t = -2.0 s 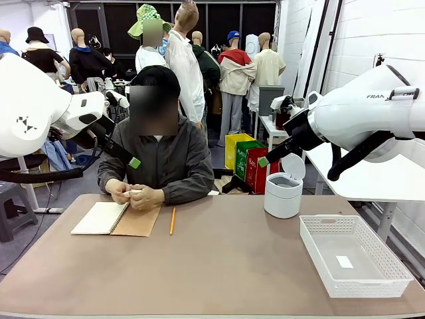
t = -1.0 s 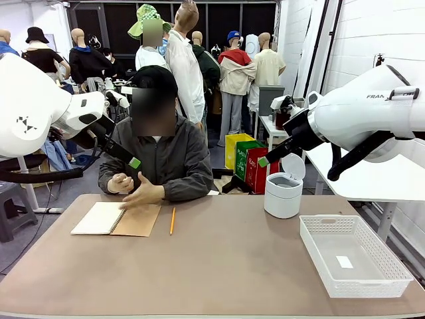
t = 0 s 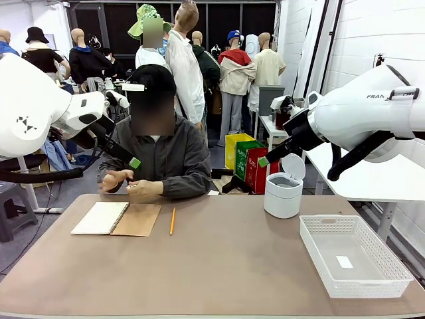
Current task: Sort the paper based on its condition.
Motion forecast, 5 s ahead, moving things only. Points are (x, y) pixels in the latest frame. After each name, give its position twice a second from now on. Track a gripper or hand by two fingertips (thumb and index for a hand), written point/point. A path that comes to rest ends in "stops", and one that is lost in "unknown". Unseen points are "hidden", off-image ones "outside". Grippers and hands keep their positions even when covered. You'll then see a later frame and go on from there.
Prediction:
crumpled white paper: (134, 189) (185, 213) (191, 245) stops
orange pencil: (173, 221) (173, 221) (173, 221) (173, 221) (173, 221) (172, 220) (162, 216) (134, 199) (121, 192) (103, 188) (93, 197)
hand on the left: (132, 175)/(114, 182) (117, 195)/(103, 209) (122, 200)/(109, 212) (119, 193)/(109, 200) (108, 187)/(92, 180) (109, 188)/(95, 182) (116, 193)/(110, 198) (126, 195)/(121, 202) (124, 195)/(120, 201) (109, 193)/(107, 198) (100, 203)/(101, 210)
hand on the right: (129, 183)/(127, 189) (178, 209)/(181, 219) (183, 233)/(206, 243) (165, 212)/(180, 219) (165, 212)/(178, 219) (165, 211)/(177, 218) (161, 210)/(166, 215) (139, 193)/(141, 201) (137, 193)/(137, 200) (141, 184)/(142, 192) outside
robot's right gripper: (276, 154)/(260, 163) (276, 154)/(260, 163) (276, 154)/(260, 163) (276, 154)/(260, 163) (275, 155)/(260, 164) (260, 163)/(245, 174) (244, 180)/(229, 190) (244, 181)/(229, 191) (238, 186)/(224, 197) (221, 197)/(209, 210) (207, 206)/(197, 220)

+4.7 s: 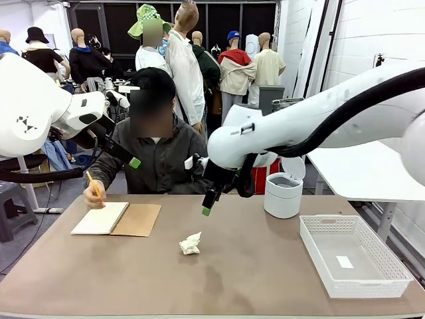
orange pencil: (96, 189) (91, 202) (87, 210) (87, 209) (85, 207) (84, 205) (88, 208) stops
hand on the left: (102, 195)/(102, 201) (100, 209)/(100, 215) (99, 218)/(100, 224) (100, 217)/(101, 223) (101, 215)/(100, 220) (101, 213)/(99, 218) (103, 218)/(101, 222) stops
robot's right gripper: (216, 201)/(205, 214) (202, 210)/(193, 224) (198, 222)/(191, 236) (199, 231)/(193, 246) (196, 230)/(191, 244) (196, 230)/(191, 245) (194, 232)/(190, 247) (195, 234)/(191, 249) (194, 235)/(190, 247) (193, 238)/(190, 248) (191, 243)/(190, 247)

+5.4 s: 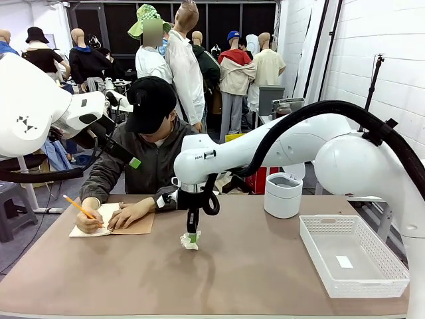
crumpled white paper: (190, 241) (213, 203) (248, 179) (262, 177) (274, 175) (298, 172) (297, 172) (291, 172) stops
robot's right gripper: (192, 240)/(192, 240) (210, 200)/(210, 200) (259, 179)/(258, 179) (263, 180)/(262, 180) (280, 174)/(279, 174) (304, 170)/(303, 170) (301, 167)/(300, 168) (292, 168)/(292, 169) (290, 167)/(290, 168) (290, 170)/(290, 170) (291, 171)/(290, 171)

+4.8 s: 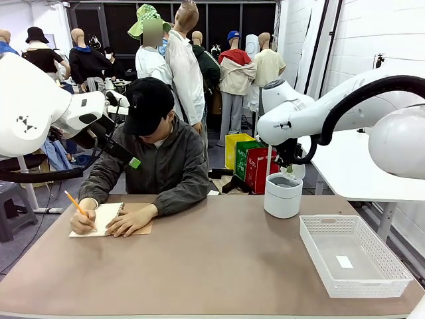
orange pencil: (80, 211) (81, 211) (82, 211) (79, 212) (79, 212) (79, 212) (77, 212) (76, 212) (75, 212) (73, 212) (70, 212)
hand on the left: (93, 219)/(92, 225) (94, 219)/(93, 225) (95, 219)/(94, 225) (93, 219)/(92, 225) (93, 219)/(92, 225) (92, 219)/(91, 225) (91, 219)/(90, 226) (90, 219)/(89, 226) (89, 219)/(88, 226) (87, 219)/(85, 226) (84, 219)/(83, 225)
hand on the right: (120, 211)/(106, 229) (120, 211)/(106, 229) (120, 211)/(106, 229) (120, 211)/(106, 229) (120, 211)/(106, 229) (120, 211)/(106, 229) (120, 212)/(106, 229) (120, 212)/(106, 229) (118, 210)/(107, 224) (116, 208)/(107, 220) (116, 209)/(107, 220)
robot's right gripper: (291, 170)/(290, 171) (292, 169)/(287, 173) (295, 164)/(282, 174) (294, 162)/(279, 174) (294, 162)/(278, 174) (294, 162)/(278, 174) (280, 159)/(263, 171) (258, 163)/(241, 176) (257, 168)/(242, 182) (252, 167)/(236, 181) (243, 159)/(226, 172)

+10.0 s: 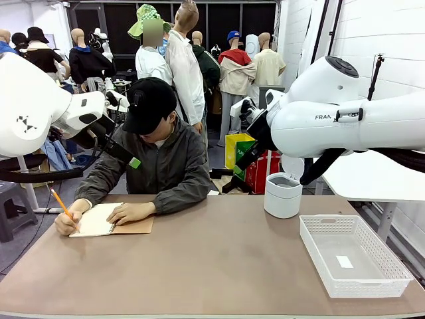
orange pencil: (65, 211) (65, 211) (62, 211) (62, 211) (62, 211) (60, 211) (60, 211) (62, 210) (77, 209) (108, 207) (149, 215)
hand on the left: (78, 219)/(76, 226) (77, 219)/(75, 226) (75, 220)/(72, 226) (75, 220)/(72, 226) (74, 220)/(72, 226) (72, 219)/(70, 225) (73, 219)/(70, 225) (69, 220)/(63, 224) (74, 217)/(66, 219) (103, 205)/(98, 211) (107, 219)/(104, 224)
hand on the right: (116, 209)/(107, 220) (116, 209)/(107, 220) (116, 209)/(107, 220) (116, 209)/(107, 220) (116, 209)/(107, 220) (116, 209)/(107, 220) (116, 209)/(107, 220) (116, 209)/(107, 220) (118, 207)/(111, 217) (123, 203)/(121, 211) (151, 211)/(154, 215)

